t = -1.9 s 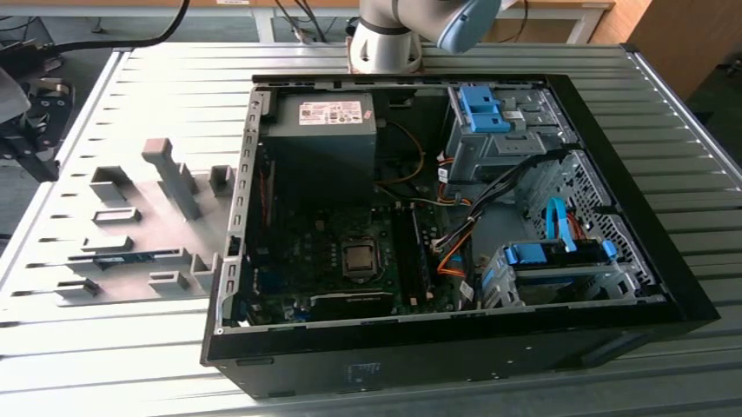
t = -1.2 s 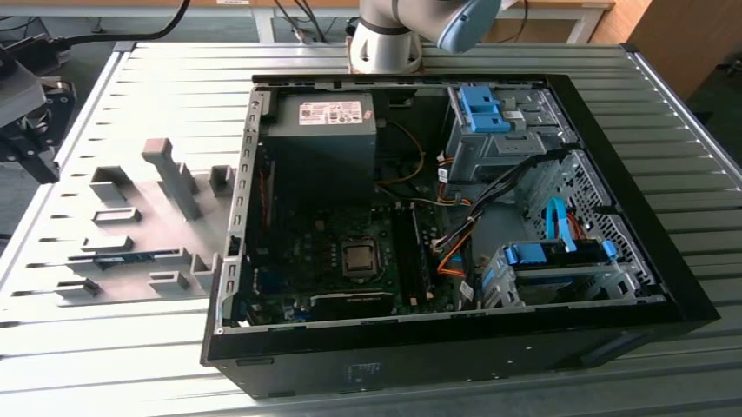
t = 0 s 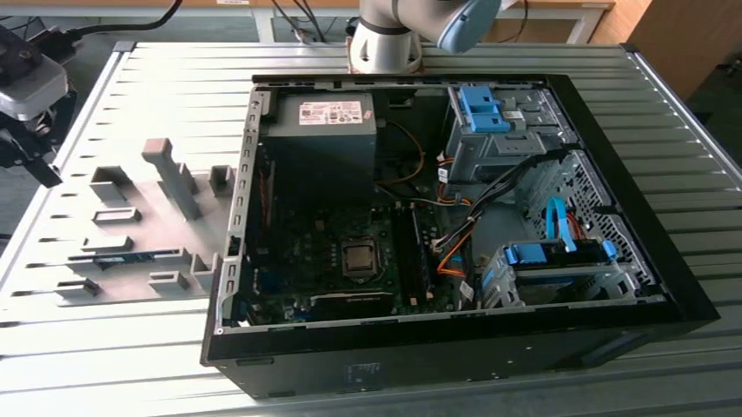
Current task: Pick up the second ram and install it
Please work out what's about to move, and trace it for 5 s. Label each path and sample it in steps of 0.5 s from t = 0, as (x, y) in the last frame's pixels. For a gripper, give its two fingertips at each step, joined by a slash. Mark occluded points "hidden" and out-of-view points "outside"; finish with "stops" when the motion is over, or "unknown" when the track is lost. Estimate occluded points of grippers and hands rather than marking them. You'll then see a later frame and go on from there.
gripper: (58, 186)/(58, 186) (59, 188)/(59, 188) (60, 189)/(60, 189) (61, 191)/(60, 191) (61, 192)/(61, 192) (62, 193)/(62, 193) (63, 194)/(63, 194) (67, 193)/(67, 193) (68, 195)/(68, 195) stops

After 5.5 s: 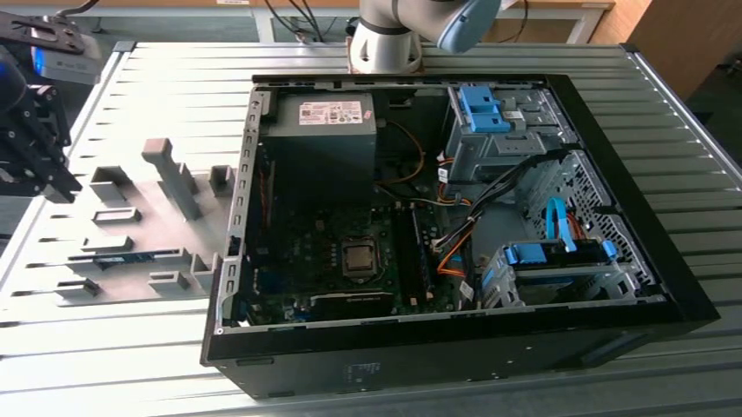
gripper: (75, 196)/(70, 206) (76, 198)/(71, 208) (76, 198)/(69, 214) (78, 203)/(71, 219) (82, 208)/(75, 223) (86, 212)/(79, 228) (90, 214)/(82, 235) (94, 219)/(86, 240) (97, 224)/(89, 245) (101, 228)/(93, 249) (102, 230)/(95, 250)

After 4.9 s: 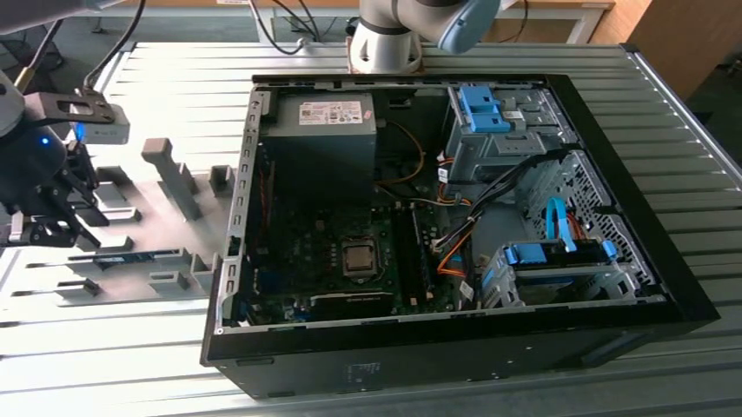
gripper: (102, 229)/(94, 250) (105, 233)/(98, 253) (109, 237)/(101, 257) (111, 239)/(104, 260) (113, 241)/(106, 261) (115, 242)/(108, 262) (118, 245)/(111, 265) (120, 248)/(114, 268) (123, 249)/(116, 269) stops

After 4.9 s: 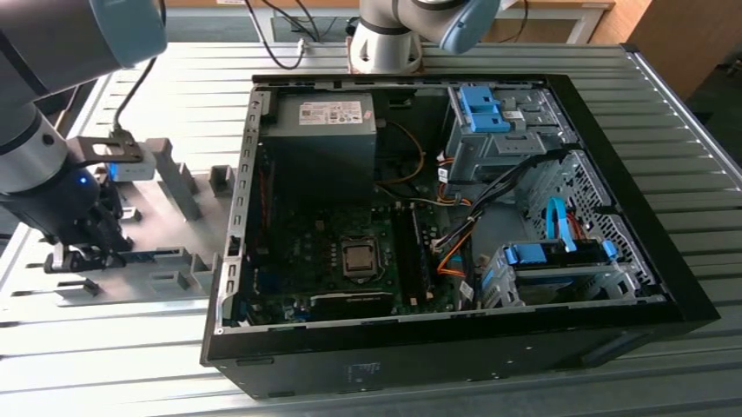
green RAM stick: (128, 258) (128, 258) (128, 258) (128, 258) (125, 257) (121, 254) (118, 250) (116, 248) stops
gripper: (125, 251)/(119, 270) (125, 254)/(120, 268) (124, 258)/(122, 266) (124, 261)/(123, 263) (124, 260)/(123, 263) (120, 257)/(119, 259) (115, 252)/(114, 255) (114, 251)/(113, 253) stops

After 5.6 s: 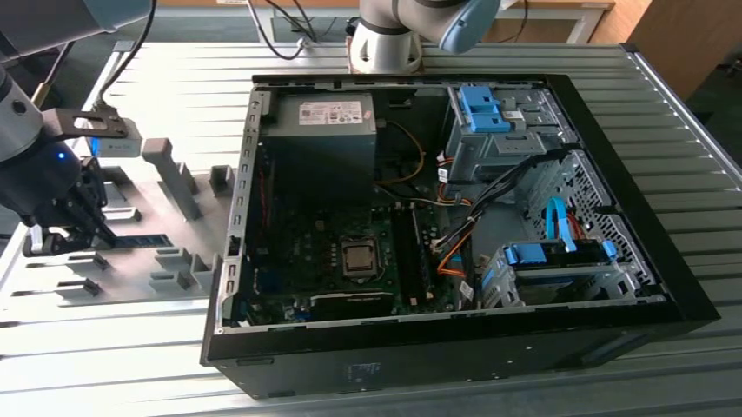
green RAM stick: (112, 243) (112, 243) (111, 242) (109, 240) (106, 237) (103, 233) (100, 230) (96, 225) (92, 220) (88, 215) (83, 209)
gripper: (109, 246)/(108, 249) (109, 246)/(108, 249) (109, 246)/(108, 249) (107, 244)/(106, 247) (104, 241)/(103, 244) (100, 238)/(99, 241) (97, 234)/(96, 237) (92, 230)/(91, 232) (88, 225)/(87, 228) (83, 220)/(81, 223) (77, 215)/(76, 218)

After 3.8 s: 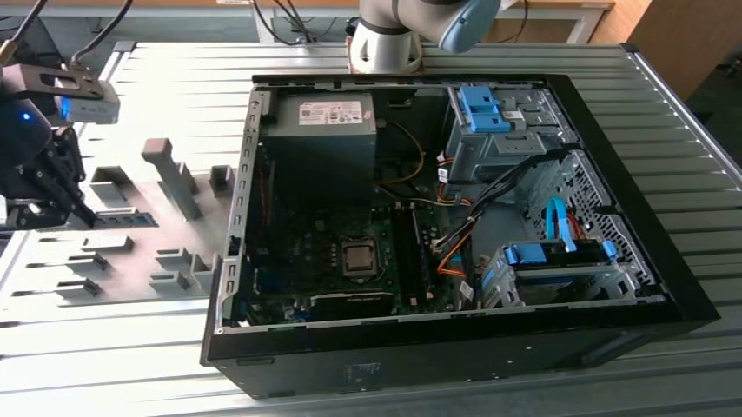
green RAM stick: (94, 222) (90, 217) (85, 212) (79, 205) (74, 199) (68, 193) (63, 187) (58, 181) (51, 174) (43, 166) (36, 158)
gripper: (90, 227)/(89, 230) (85, 222)/(83, 225) (79, 217)/(78, 220) (74, 212)/(73, 214) (68, 206)/(67, 209) (62, 200)/(61, 203) (55, 193)/(54, 196) (49, 187)/(48, 190) (43, 181)/(42, 184) (36, 174)/(34, 177) (29, 167)/(27, 170)

